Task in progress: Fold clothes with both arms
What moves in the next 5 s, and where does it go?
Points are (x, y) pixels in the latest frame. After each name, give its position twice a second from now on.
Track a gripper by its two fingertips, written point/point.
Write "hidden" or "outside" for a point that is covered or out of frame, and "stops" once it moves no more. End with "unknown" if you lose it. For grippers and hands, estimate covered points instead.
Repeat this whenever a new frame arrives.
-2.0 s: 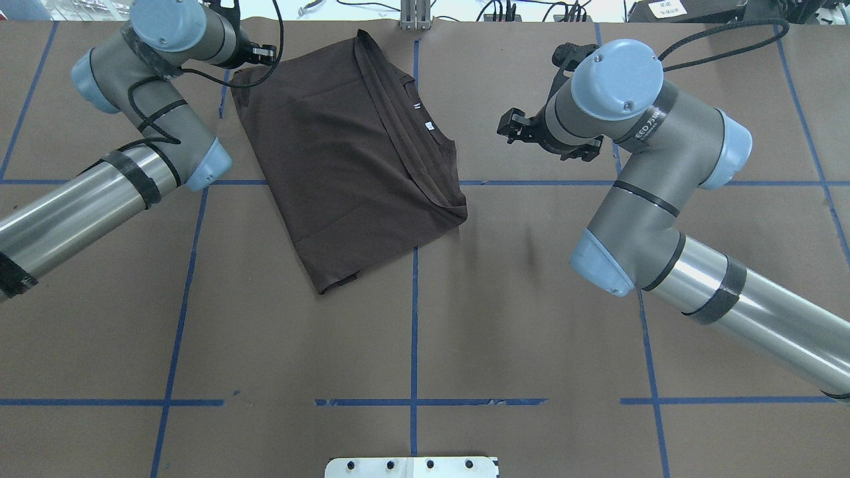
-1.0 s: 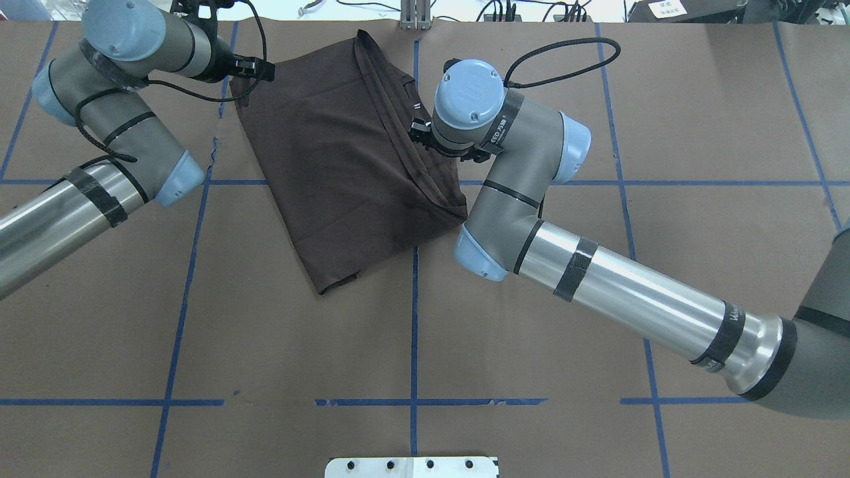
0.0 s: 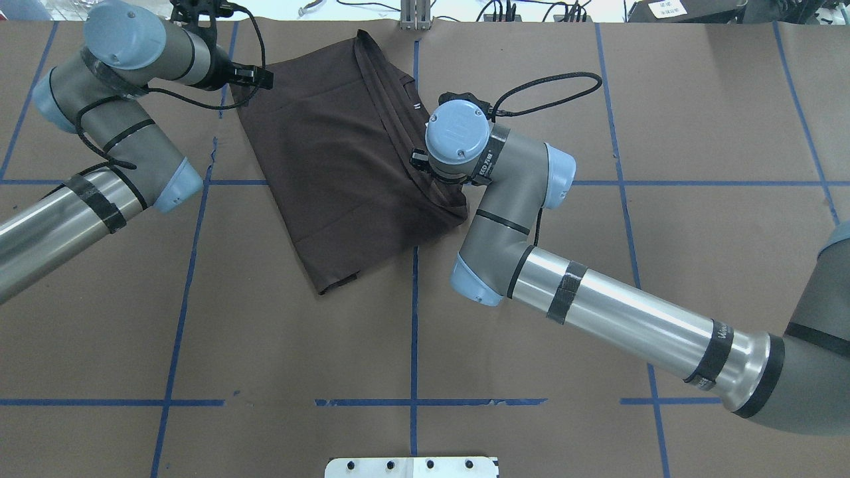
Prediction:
dark brown shirt: (348, 158) (348, 158) (350, 159) (370, 187) (406, 227) (414, 236) (414, 236) (414, 236) (414, 236) (416, 236) (424, 243)
robot's left gripper: (225, 77)/(269, 84) (224, 78)/(268, 85) (224, 78)/(267, 85) (226, 77)/(269, 84) (235, 81)/(278, 88) (237, 82)/(280, 90) (233, 86)/(276, 94) (231, 88)/(274, 95) (230, 89)/(273, 96) (232, 91)/(275, 99) (234, 94)/(277, 102)
robot's right gripper: (435, 173)/(462, 180) (442, 176)/(455, 179) (443, 174)/(444, 175) (461, 212)/(462, 212) (495, 288)/(496, 288) (486, 300)/(506, 302) (457, 319)/(506, 309) (467, 323)/(488, 316) (480, 317)/(480, 317) (509, 319)/(509, 319) (515, 335)/(524, 334)

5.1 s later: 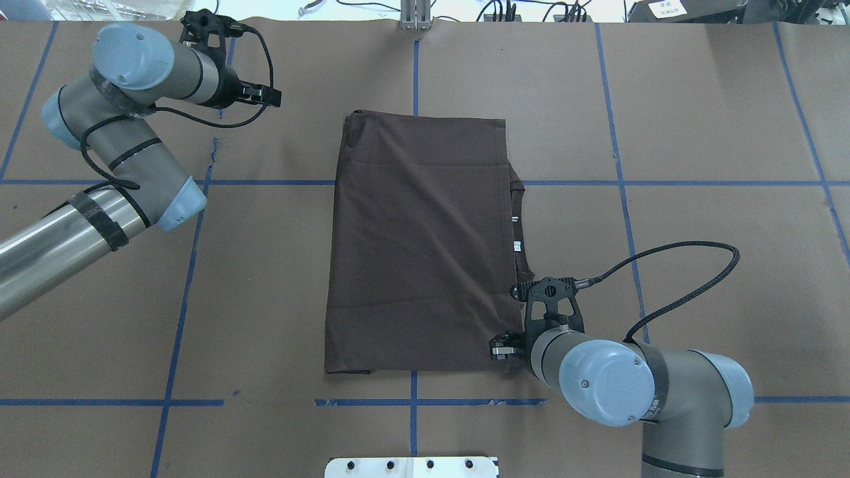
robot's left gripper: (235, 94)/(278, 102) (262, 119)/(305, 122) (289, 240)/(330, 231) (322, 319)/(348, 306) (318, 340)/(344, 327) (322, 356)/(347, 344) (329, 360)/(351, 350) (343, 356)/(344, 356) (348, 355)/(348, 355) stops
robot's right gripper: (511, 335)/(526, 333) (495, 309)/(543, 306) (506, 290)/(556, 295) (507, 284)/(558, 291) (509, 281)/(559, 288) (510, 280)/(560, 287) (511, 280)/(561, 287) (509, 278)/(558, 290) (477, 296)/(519, 322) (476, 330)/(517, 355) (480, 339)/(519, 362)

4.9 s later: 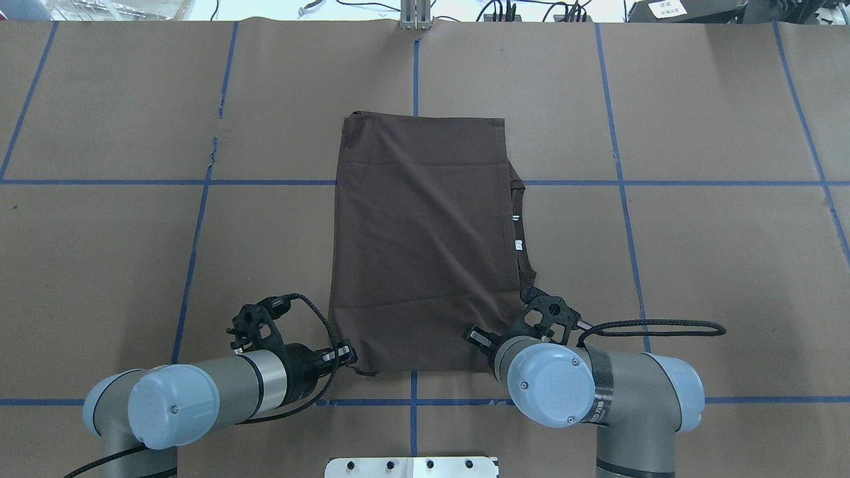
dark brown shirt: (425, 244) (425, 244) (425, 244) (425, 244) (418, 271) (417, 282) (418, 263) (418, 249) (416, 241) (415, 235) (414, 234)
robot's left gripper: (353, 354)/(354, 354) (353, 354)/(354, 354) (352, 354)/(353, 354) (355, 354)/(356, 354) (347, 371)/(348, 370) (334, 377)/(335, 377) (342, 314)/(343, 314) (335, 241)/(336, 241) (331, 185)/(332, 184) (329, 177)/(329, 176) (325, 180)/(329, 180)
robot's right gripper: (480, 338)/(519, 361) (477, 341)/(512, 362) (485, 346)/(493, 352) (487, 339)/(489, 340) (493, 343)/(495, 345) (494, 351)/(497, 353) (485, 278)/(487, 280) (470, 240)/(472, 242) (465, 226)/(467, 227) (455, 211)/(457, 212) (460, 203)/(464, 206)

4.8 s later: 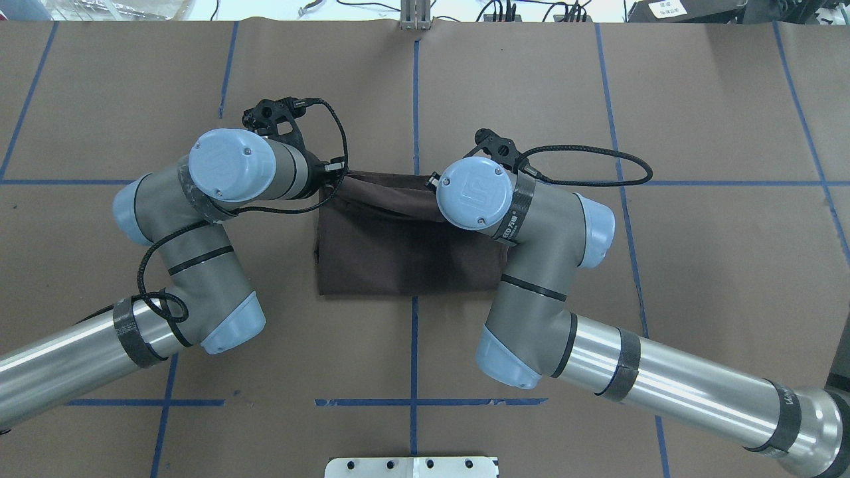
robot's left gripper: (328, 178)/(329, 178) (312, 181)/(339, 178) (294, 179)/(341, 177) (294, 179)/(341, 177) (294, 179)/(341, 177) (295, 179)/(342, 177) (302, 189)/(348, 187) (319, 205)/(365, 205) (317, 179)/(361, 178) (284, 134)/(328, 133) (287, 122)/(333, 121)
robot's right gripper: (458, 205)/(460, 207) (449, 196)/(474, 209) (426, 218)/(472, 233) (421, 249)/(469, 253) (435, 218)/(482, 219) (465, 154)/(510, 157) (482, 105)/(528, 112) (479, 101)/(526, 108) (480, 102)/(527, 109) (484, 106)/(531, 113) (490, 115)/(538, 122)

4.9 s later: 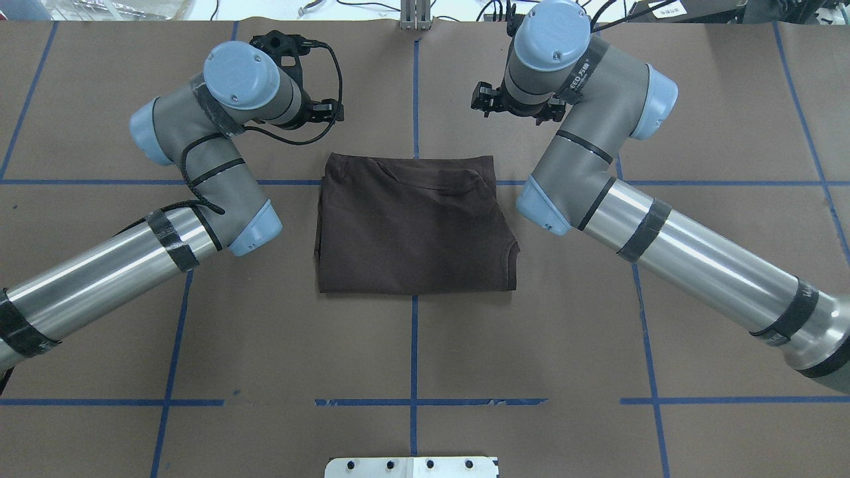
robot's left gripper: (286, 121)/(331, 120) (251, 131)/(300, 137) (71, 116)/(128, 140) outside outside outside outside outside outside outside outside
robot's right gripper: (489, 113)/(536, 120) (552, 114)/(601, 117) (735, 142)/(785, 136) outside outside outside outside outside stops

